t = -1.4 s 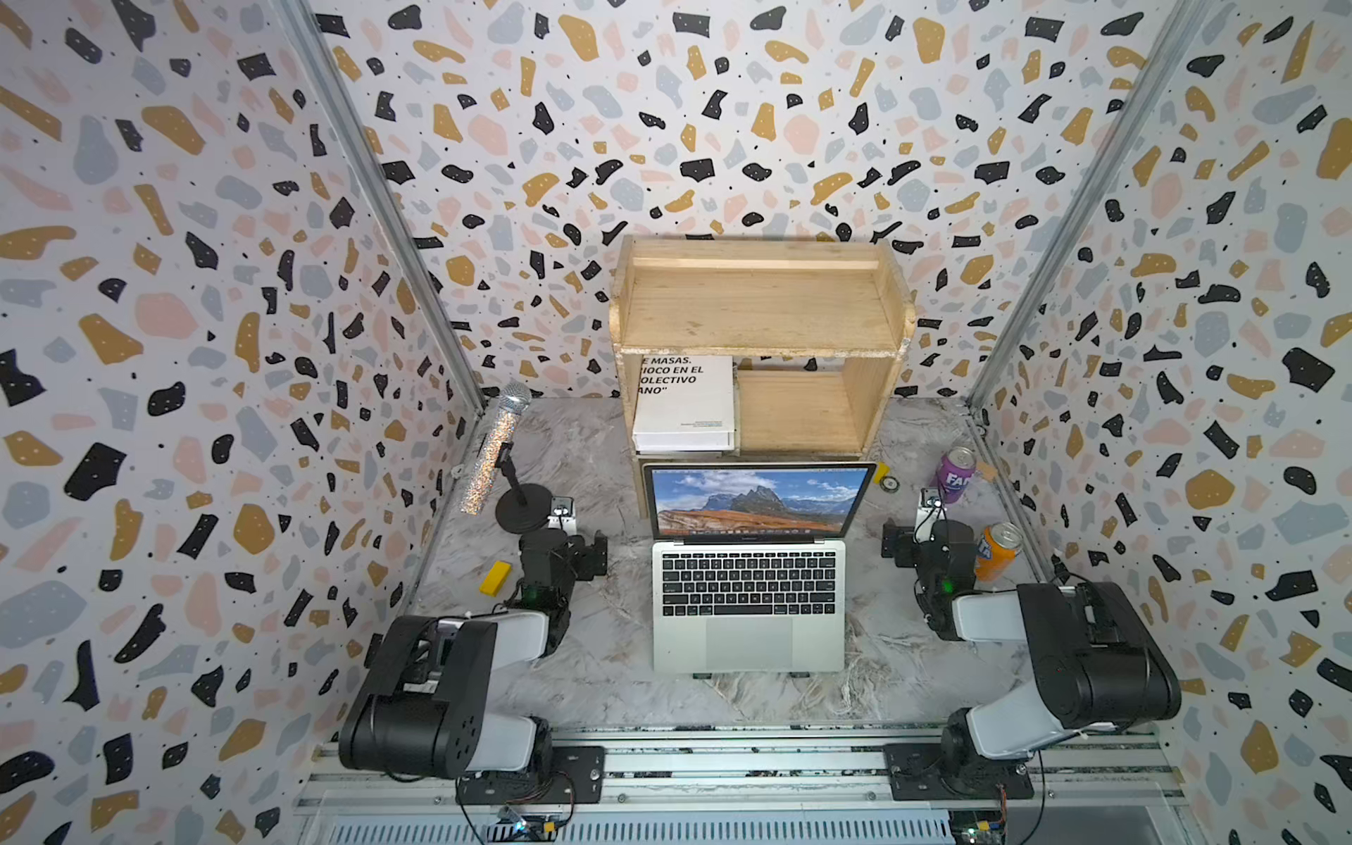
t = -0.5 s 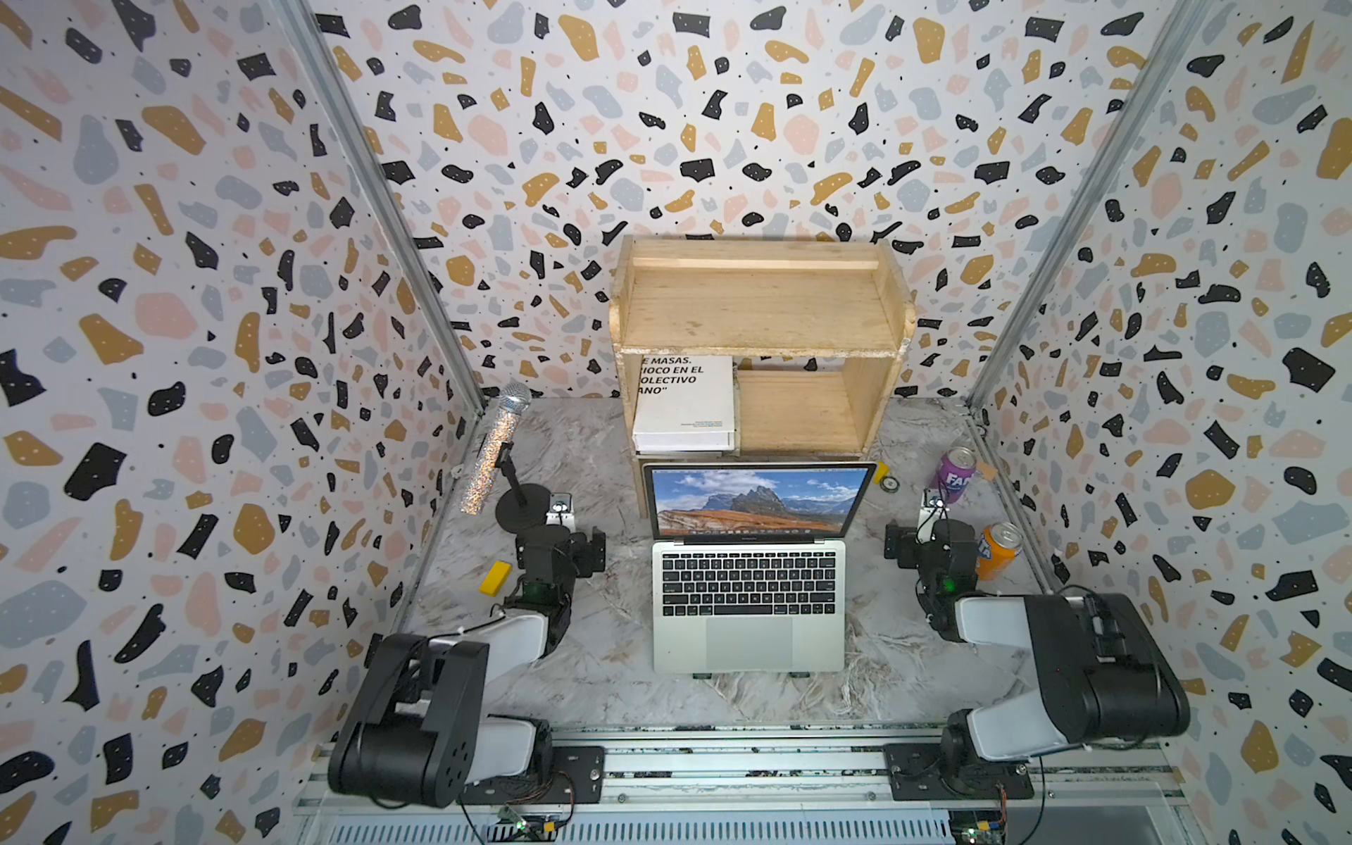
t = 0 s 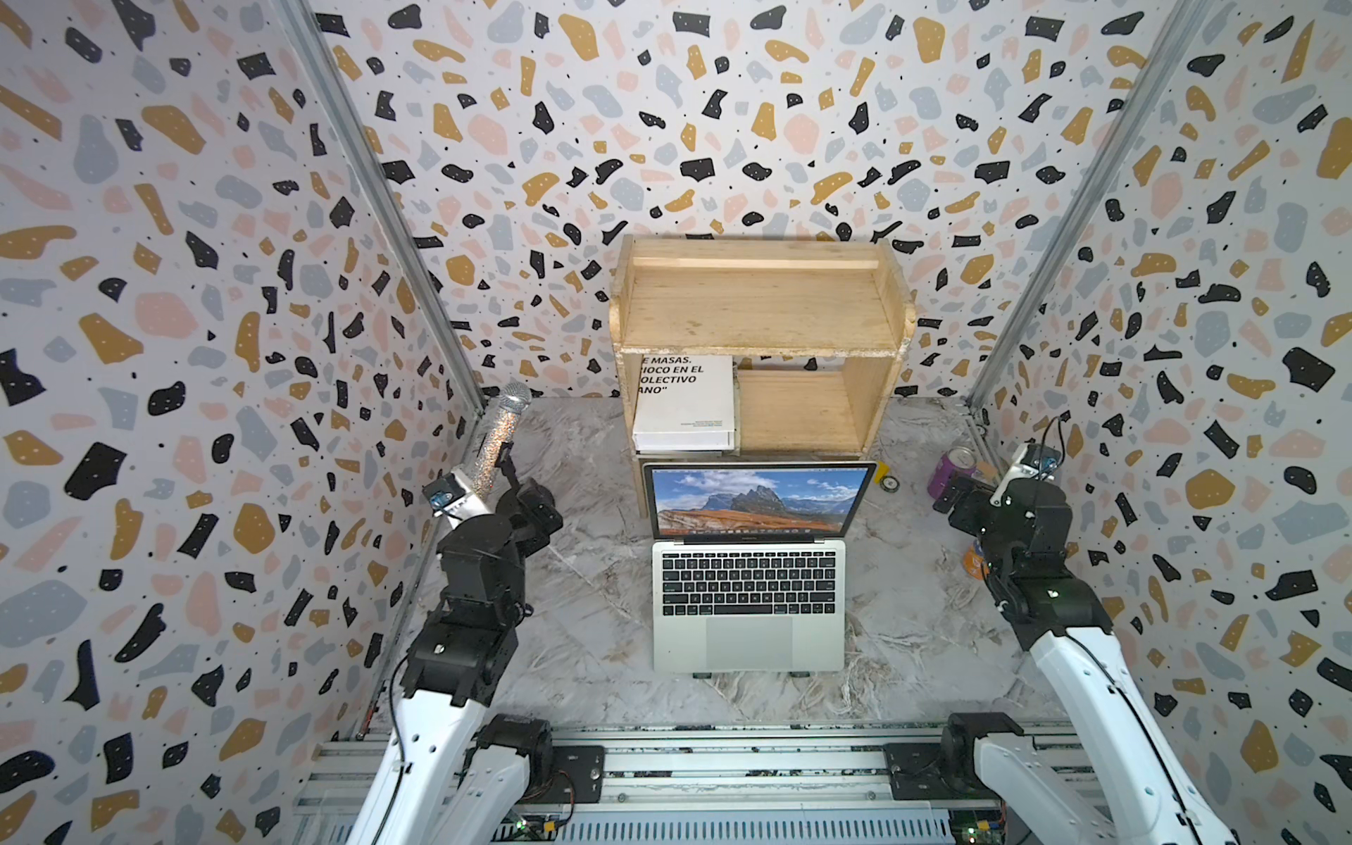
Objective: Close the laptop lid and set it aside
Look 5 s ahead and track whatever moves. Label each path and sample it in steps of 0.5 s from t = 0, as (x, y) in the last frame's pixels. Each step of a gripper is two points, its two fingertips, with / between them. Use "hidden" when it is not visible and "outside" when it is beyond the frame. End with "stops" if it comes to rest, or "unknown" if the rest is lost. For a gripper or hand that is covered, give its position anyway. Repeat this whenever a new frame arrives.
silver laptop: (752, 564) (752, 564) (752, 564) (752, 564) (752, 565) (752, 568) (752, 572) (752, 580) (752, 588) stops
left gripper: (537, 482)/(503, 482) (575, 465)/(534, 460) (613, 449)/(565, 438) (643, 441)/(603, 429) (659, 446)/(644, 440) (668, 458)/(655, 452) (676, 471)/(666, 464) (680, 490)/(669, 484) (679, 513)/(670, 506) (677, 531)/(669, 524) (676, 545)/(667, 539)
right gripper: (953, 477)/(991, 480) (930, 468)/(970, 466) (907, 458)/(950, 452) (882, 451)/(915, 444) (860, 449)/(870, 445) (860, 456)/(869, 452) (860, 463)/(868, 459) (863, 480)/(871, 476) (865, 501)/(874, 496) (867, 518)/(875, 514) (868, 534)/(876, 530)

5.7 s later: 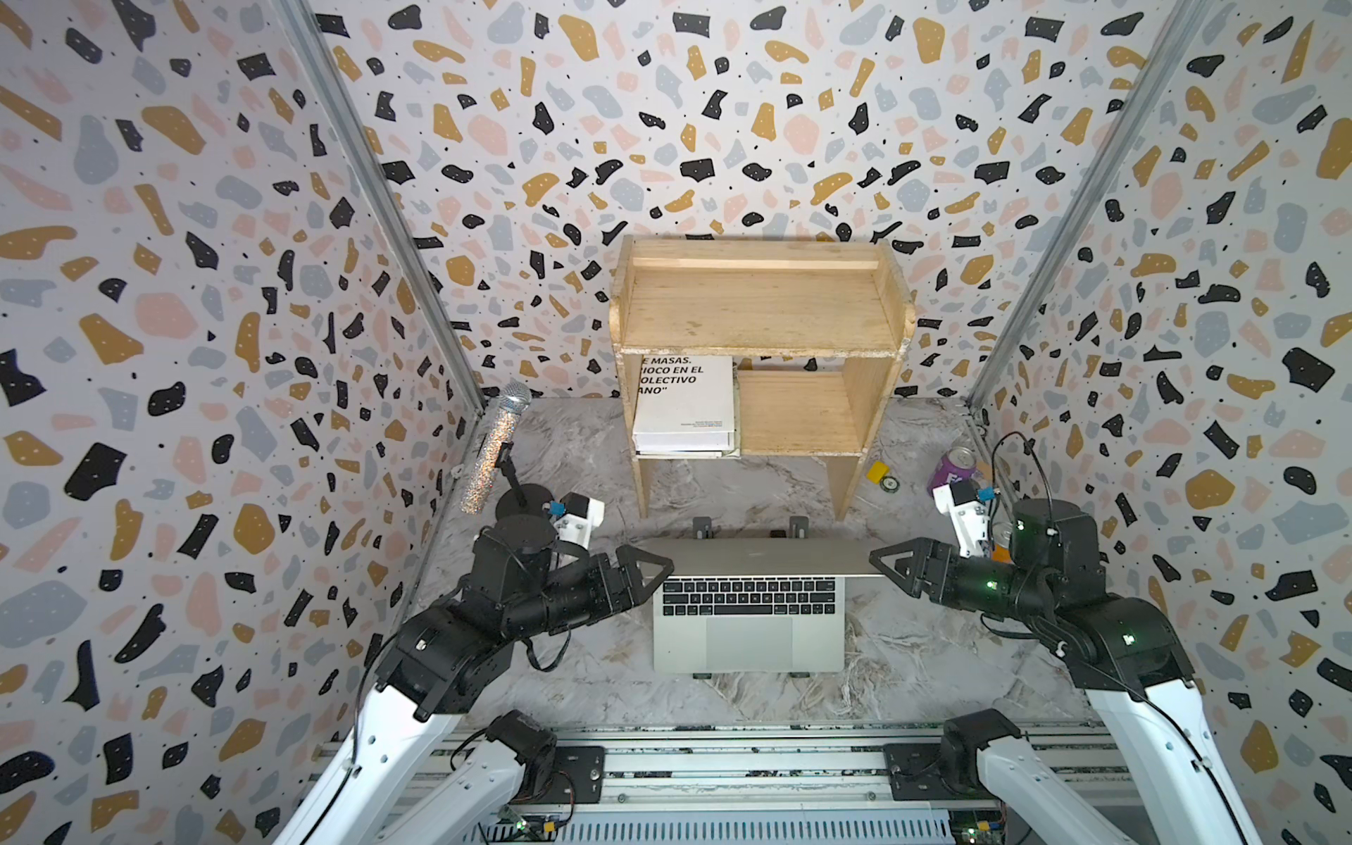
left gripper: (674, 566)/(665, 560) (670, 577)/(663, 572) (667, 587)/(660, 583) (665, 600)/(659, 596) (664, 613)/(658, 608) (663, 624)/(657, 620) (665, 635)/(658, 630) (666, 641)/(660, 636) stops
right gripper: (870, 556)/(877, 551) (870, 567)/(877, 563) (870, 581)/(877, 577) (870, 596)/(877, 592) (870, 611)/(877, 607) (868, 623)/(874, 619) (862, 632)/(869, 628) (856, 638)/(862, 633) (851, 640)/(857, 636) stops

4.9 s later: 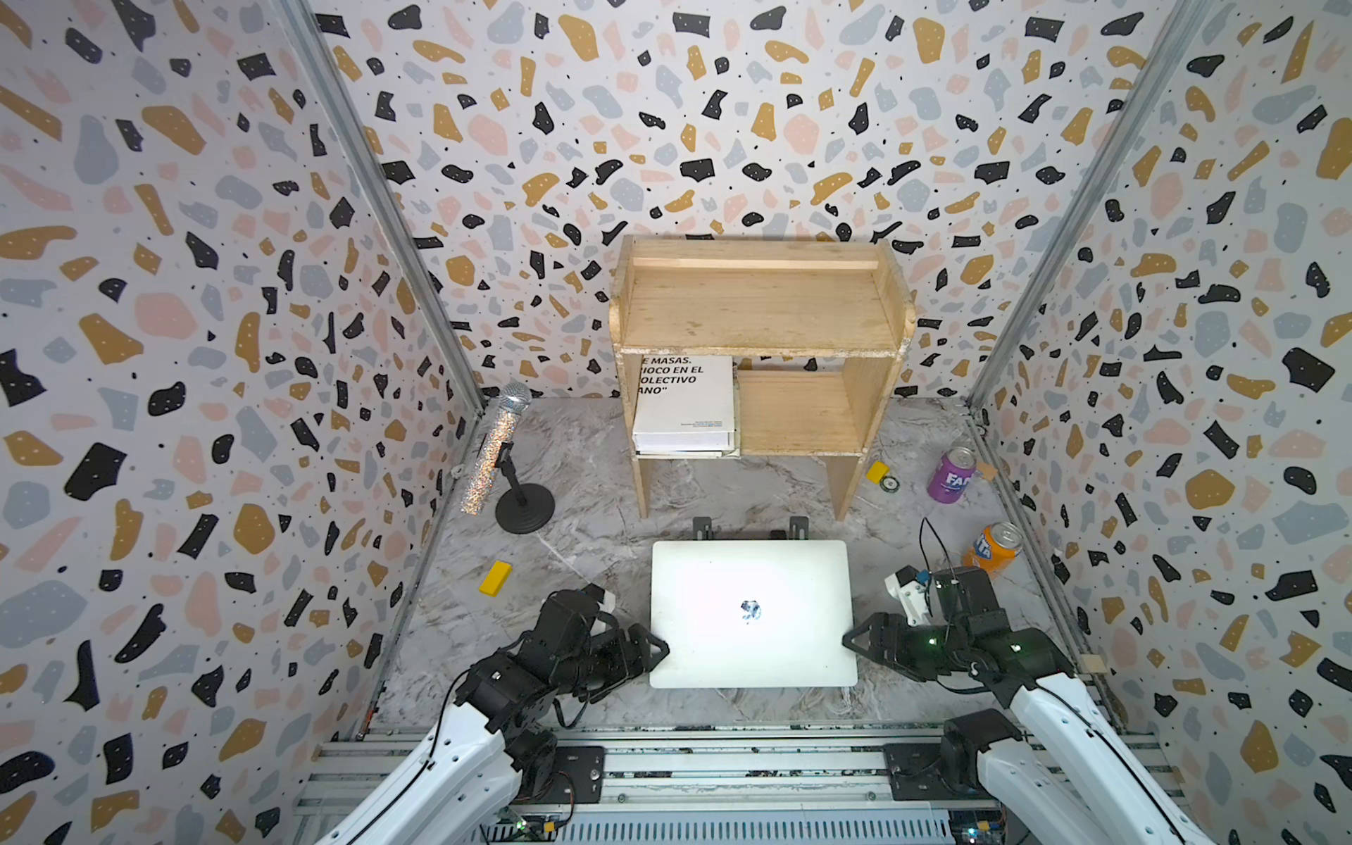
silver laptop: (752, 613) (750, 612) (750, 610) (750, 608) (750, 608) (748, 606) (745, 600) (744, 593) stops
left gripper: (670, 646)/(663, 642) (670, 646)/(663, 642) (670, 647)/(663, 643) (670, 649)/(663, 644) (676, 646)/(668, 642) (684, 632)/(676, 634) (689, 617)/(679, 623) (693, 608)/(683, 619) (693, 604)/(684, 619) (689, 606)/(680, 621) (678, 621)/(670, 636)
right gripper: (843, 640)/(849, 636) (838, 640)/(844, 636) (833, 640)/(840, 636) (828, 638)/(834, 636) (820, 638)/(826, 638) (815, 636)/(822, 638) (812, 628)/(820, 632) (812, 619)/(821, 624) stops

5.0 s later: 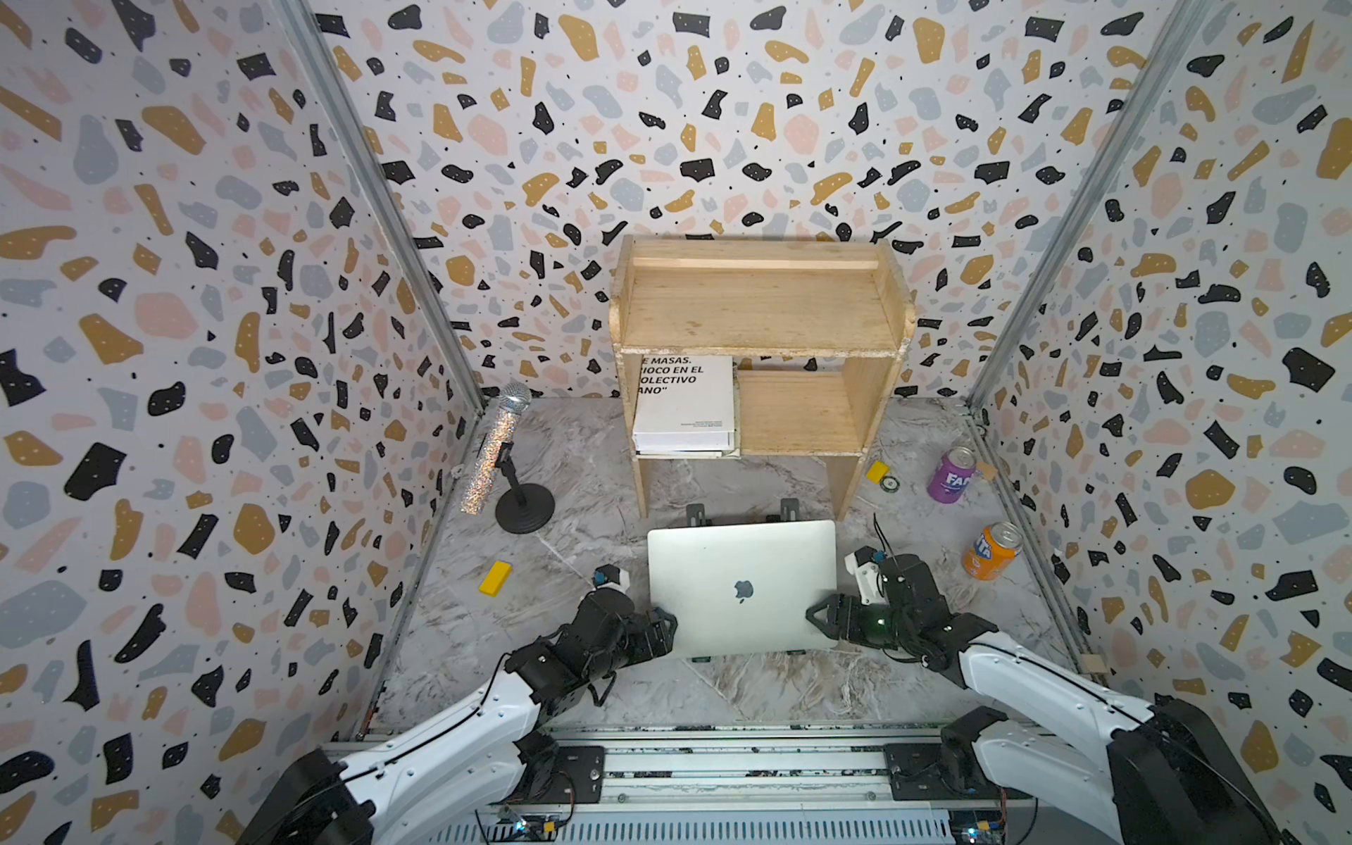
left gripper: (678, 621)/(670, 636) (684, 621)/(674, 639) (689, 623)/(678, 641) (689, 623)/(678, 640) (689, 618)/(678, 636) (689, 613)/(678, 632) (687, 611)/(678, 626) (684, 608)/(678, 621) (680, 605)/(674, 616) (675, 601)/(670, 611) (672, 596)/(668, 606)
right gripper: (805, 613)/(815, 623) (805, 616)/(814, 625) (802, 617)/(810, 625) (800, 615)/(809, 624) (799, 611)/(808, 619) (798, 606)/(807, 615) (801, 597)/(807, 605) (803, 587)/(807, 596) stops

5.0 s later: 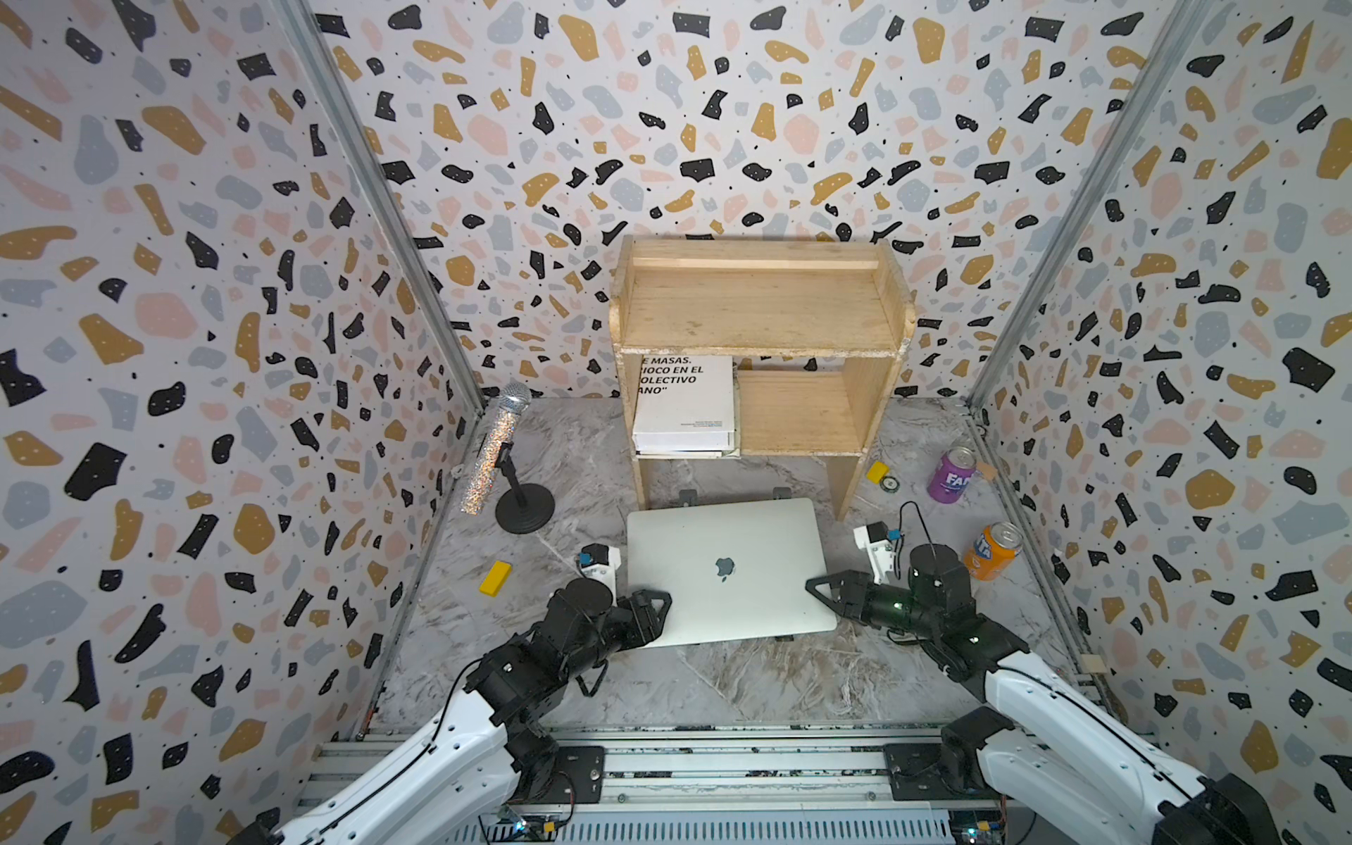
silver laptop: (727, 572) (727, 570) (727, 564) (735, 560) (744, 540) (748, 521) (749, 502) (754, 477) (761, 436) (769, 400) (774, 369)
left gripper: (672, 596)/(668, 606) (670, 591)/(665, 602) (668, 585)/(663, 596) (672, 581)/(668, 589) (676, 555)/(672, 565) (678, 537)/(674, 547) (678, 524)/(674, 533) (680, 503)/(675, 513) (684, 463)/(681, 473) (695, 424)/(691, 434) (702, 389)/(698, 400)
right gripper: (805, 581)/(809, 589) (805, 577)/(809, 585) (809, 568)/(813, 577) (820, 560)/(824, 568) (830, 542)/(834, 550) (837, 523)/(842, 531) (842, 504)/(846, 512) (851, 481)/(855, 489) (865, 438)/(869, 447) (873, 400)/(878, 408) (875, 369)/(879, 378)

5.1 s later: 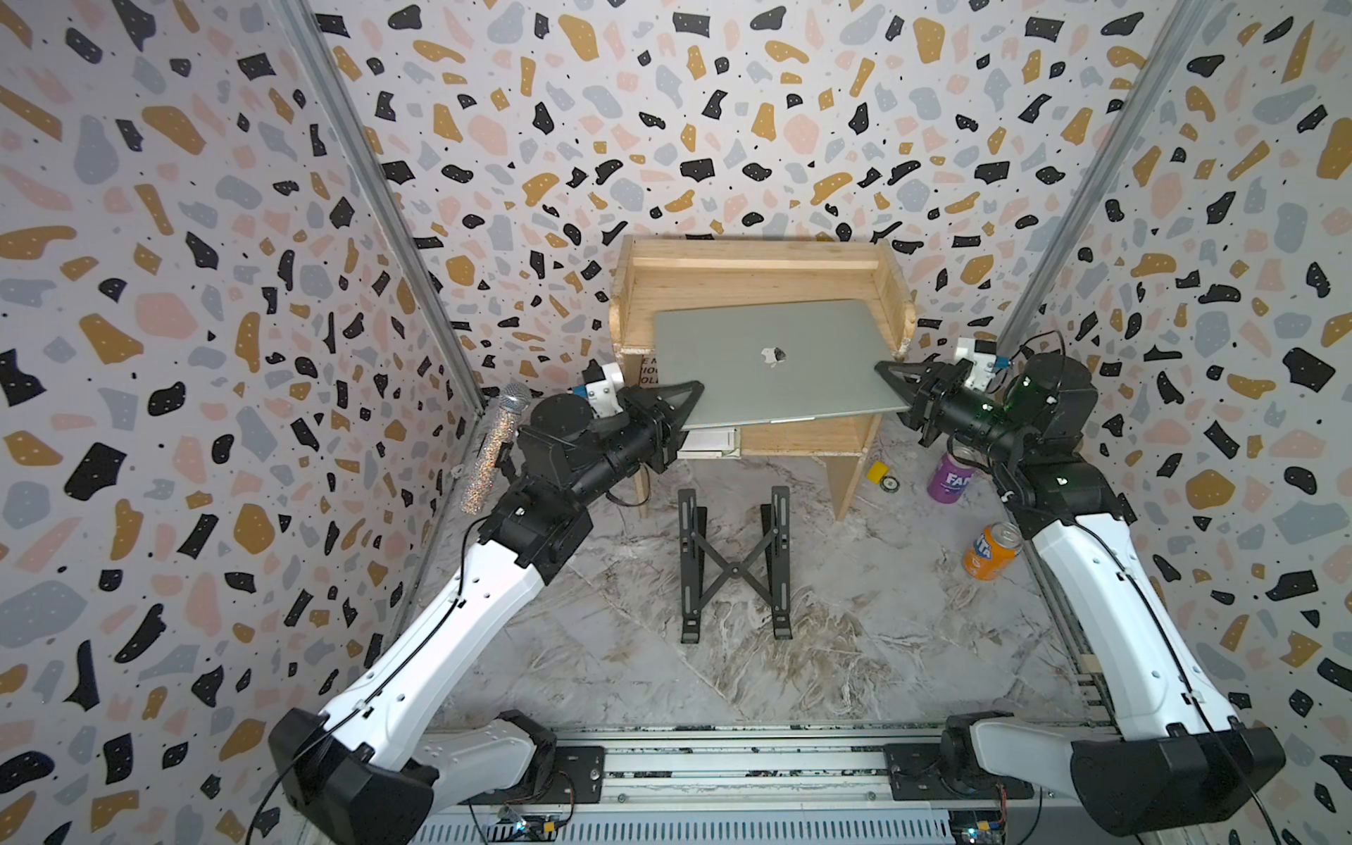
silver laptop: (775, 363) (781, 343) (786, 338) (786, 338) (784, 336) (783, 335) (779, 330) (774, 318) stops
left gripper: (703, 382)/(699, 393) (704, 356)/(699, 367) (712, 351)/(706, 363) (711, 349)/(705, 365) (708, 341)/(703, 375) (705, 332)/(701, 385) (702, 327)/(703, 388) (692, 340)/(700, 397) (678, 383)/(667, 423) (672, 442)/(613, 439) (615, 490)/(537, 486)
right gripper: (875, 363)/(879, 372) (867, 352)/(872, 369) (859, 360)/(859, 404) (875, 397)/(882, 421) (837, 399)/(842, 416) (798, 400)/(803, 411) (771, 395)/(775, 402) (760, 382)/(765, 388) (757, 372)/(763, 380) (765, 368)/(773, 378) (822, 471)/(883, 461)

